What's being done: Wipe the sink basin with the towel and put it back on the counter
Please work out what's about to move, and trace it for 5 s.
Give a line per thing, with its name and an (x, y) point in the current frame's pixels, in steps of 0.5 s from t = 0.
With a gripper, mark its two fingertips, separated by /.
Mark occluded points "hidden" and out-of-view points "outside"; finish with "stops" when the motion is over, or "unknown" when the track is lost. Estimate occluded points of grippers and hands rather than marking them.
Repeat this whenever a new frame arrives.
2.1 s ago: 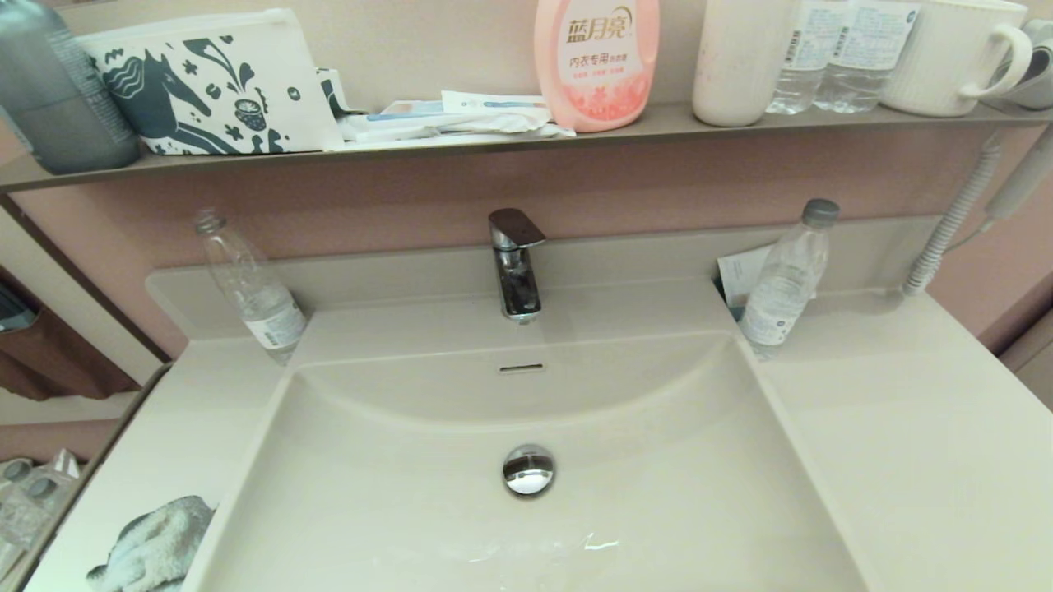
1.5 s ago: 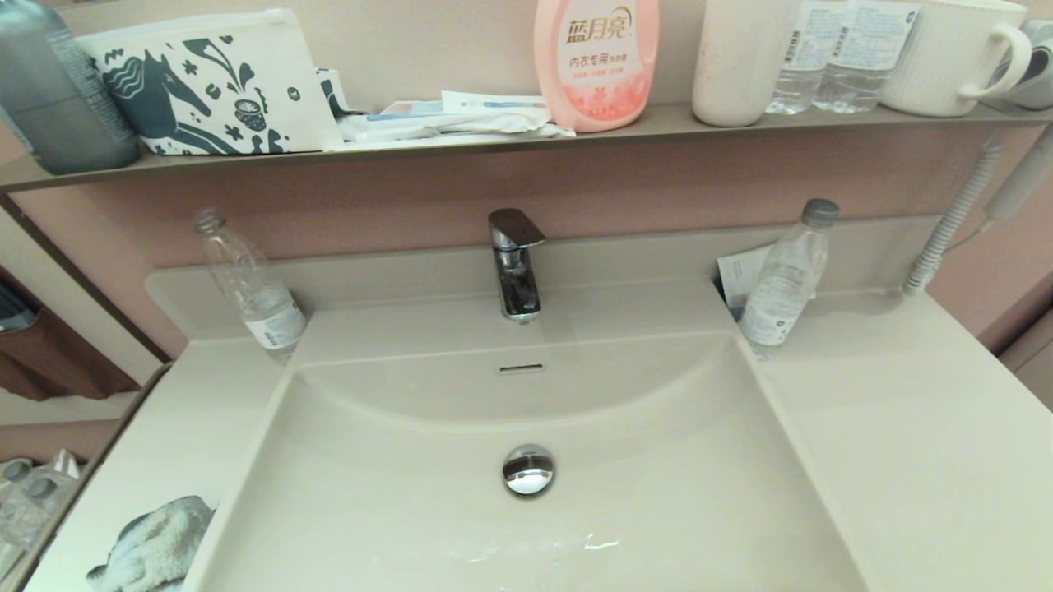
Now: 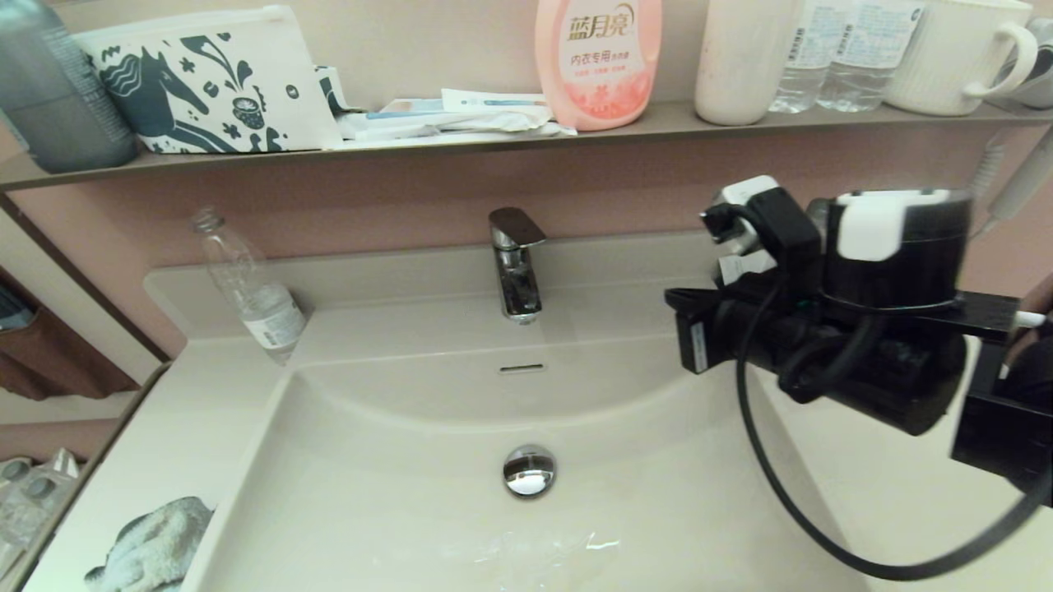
robot's right gripper: (653, 288)/(654, 287) (527, 272)/(529, 271) (497, 245)/(498, 244) (495, 226)/(496, 225) (496, 213)/(497, 212) (497, 203)/(499, 202) (499, 229)/(500, 228) (490, 198)/(492, 197) (490, 174)/(491, 174) (497, 196)/(498, 196) (516, 218)/(517, 217)

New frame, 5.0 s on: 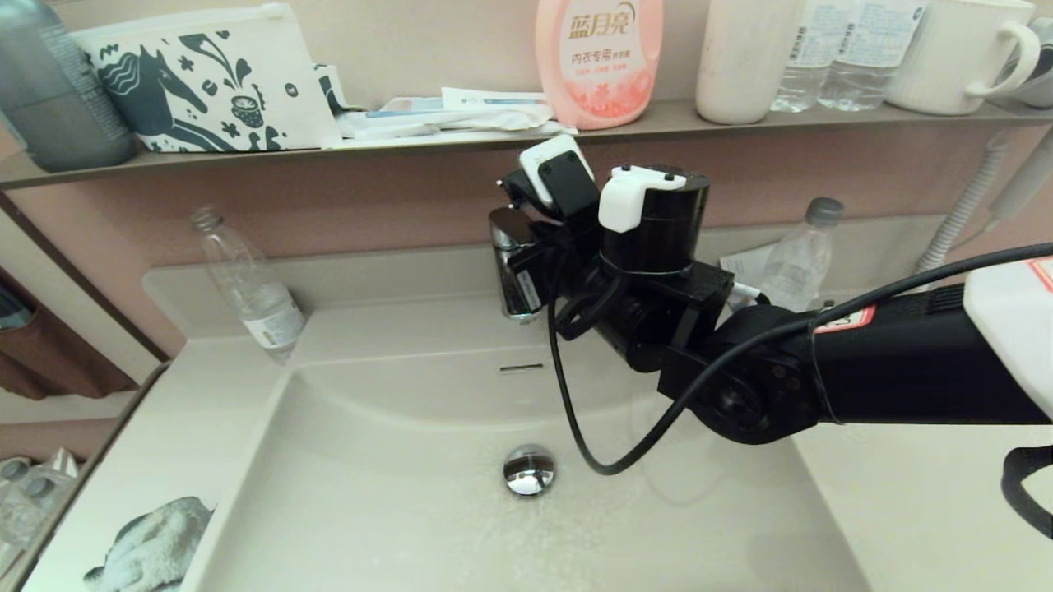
robot's right gripper: (516, 218)/(517, 217) (606, 236)/(607, 235) outside outside outside outside outside stops

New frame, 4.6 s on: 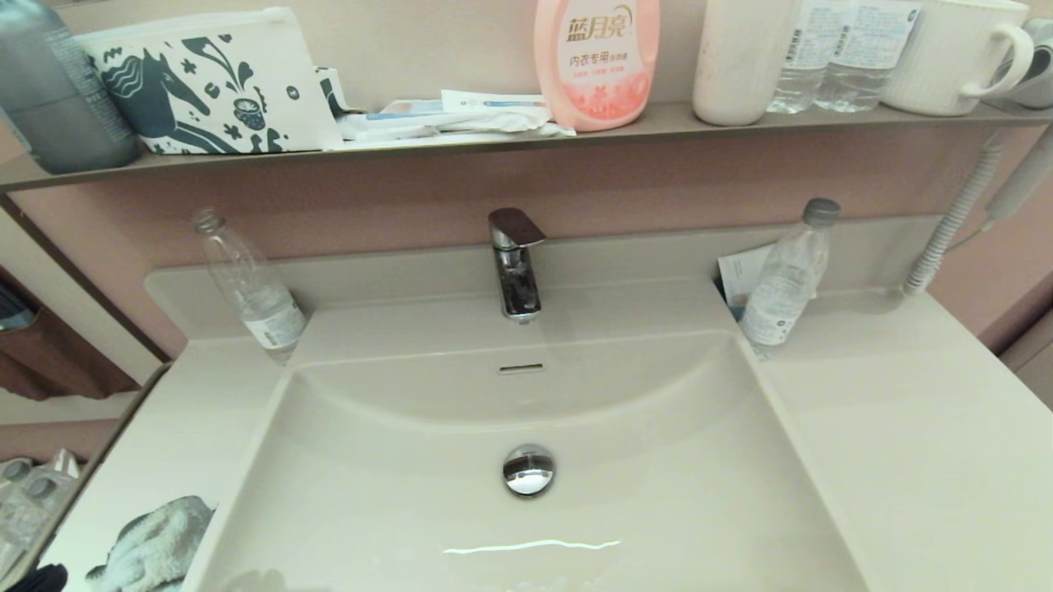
grey and black towel: (151, 553) (151, 553) (151, 553) (151, 553) (151, 553) (151, 555) (123, 537) (155, 518) (249, 499) (362, 478) (437, 466)
robot's left gripper: (47, 579)/(49, 579) outside (89, 553)/(91, 553) (73, 563)/(148, 546) (84, 580)/(187, 550) (116, 575)/(173, 556) (100, 541)/(111, 538) (76, 521)/(87, 518) (274, 443)/(284, 441) (389, 438)/(397, 437) (444, 456)/(451, 455)

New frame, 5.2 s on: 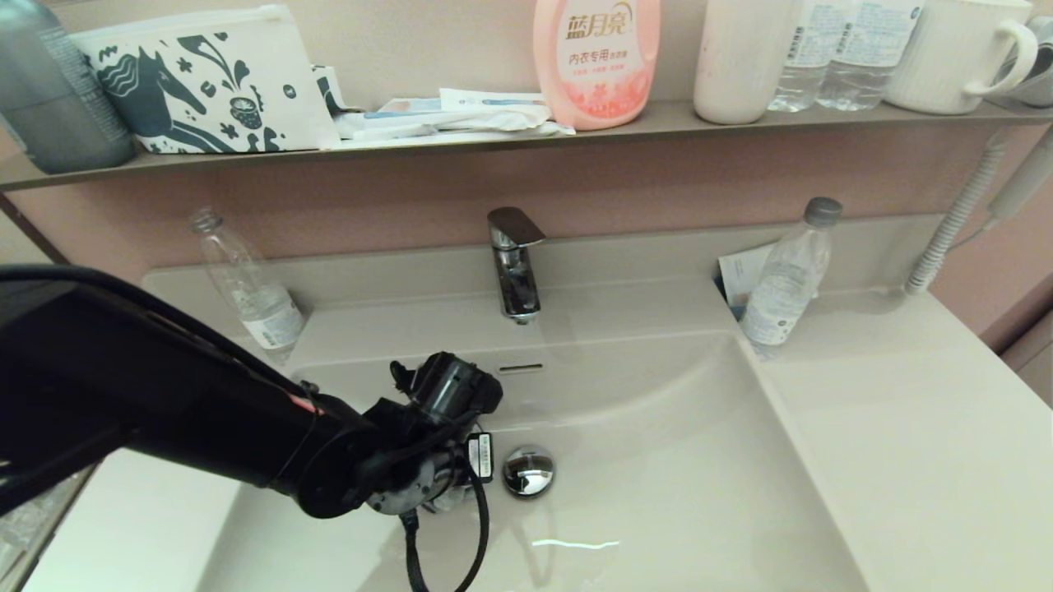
grey and black towel: (454, 464) (503, 442) hidden hidden hidden (523, 556) (472, 535) (460, 504) (492, 472) (523, 440) (533, 461)
robot's left gripper: (459, 453)/(466, 453) (504, 432)/(510, 431) (535, 430)/(541, 430) (568, 434)/(575, 434) (594, 470)/(602, 471) (538, 560)/(546, 561) (416, 563)/(424, 565) (370, 467)/(376, 469) (410, 438)/(416, 439) (486, 441)/(491, 442) (548, 439)/(554, 440)

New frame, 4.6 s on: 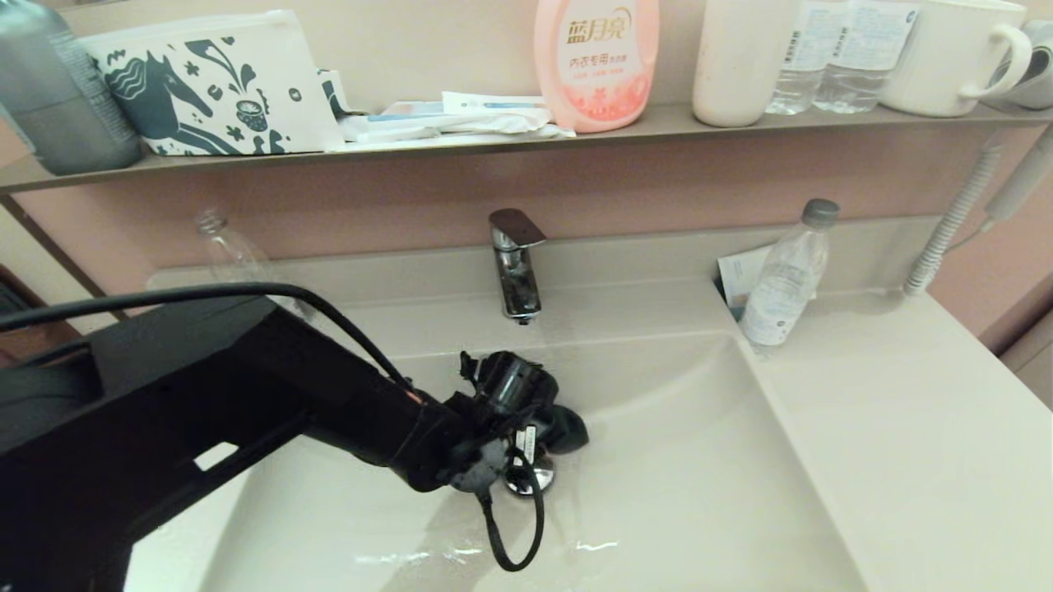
grey and black towel: (530, 434) (533, 468) (537, 502) (517, 539) (436, 517) (399, 429) (387, 422) (340, 393) (310, 384) stops
robot's left gripper: (500, 441)/(506, 441) (562, 441)/(568, 442) (574, 481)/(581, 482) (502, 551)/(510, 552) (369, 529)/(377, 531) (349, 415)/(356, 416) (333, 403)/(340, 404) (283, 371)/(291, 371) (249, 367)/(258, 368) (240, 377)/(250, 378) (290, 357)/(299, 356)

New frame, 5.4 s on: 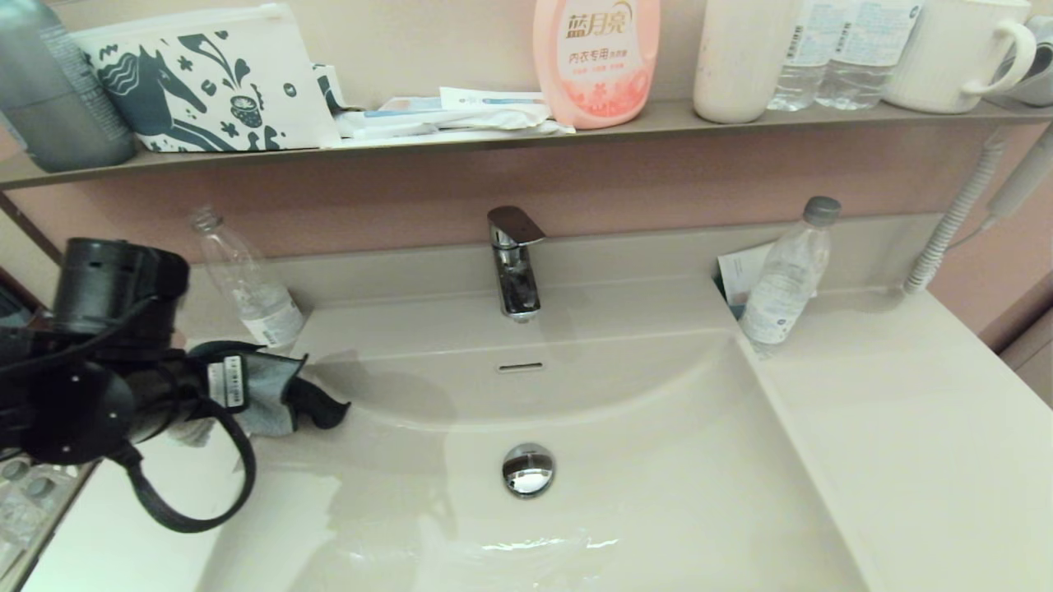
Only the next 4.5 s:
grey and black towel: (260, 395) (146, 433) (197, 466) (219, 454) (242, 405) (239, 382) (218, 390) (202, 418) (214, 402) (229, 382)
robot's left gripper: (193, 380)/(204, 379) (57, 417)/(69, 416) (164, 456)/(173, 455) (232, 456)/(241, 455) (252, 411)/(259, 410) (240, 392)/(246, 391) (215, 382)/(222, 381) (183, 414)/(190, 412) (183, 381)/(190, 380) (221, 373)/(227, 371)

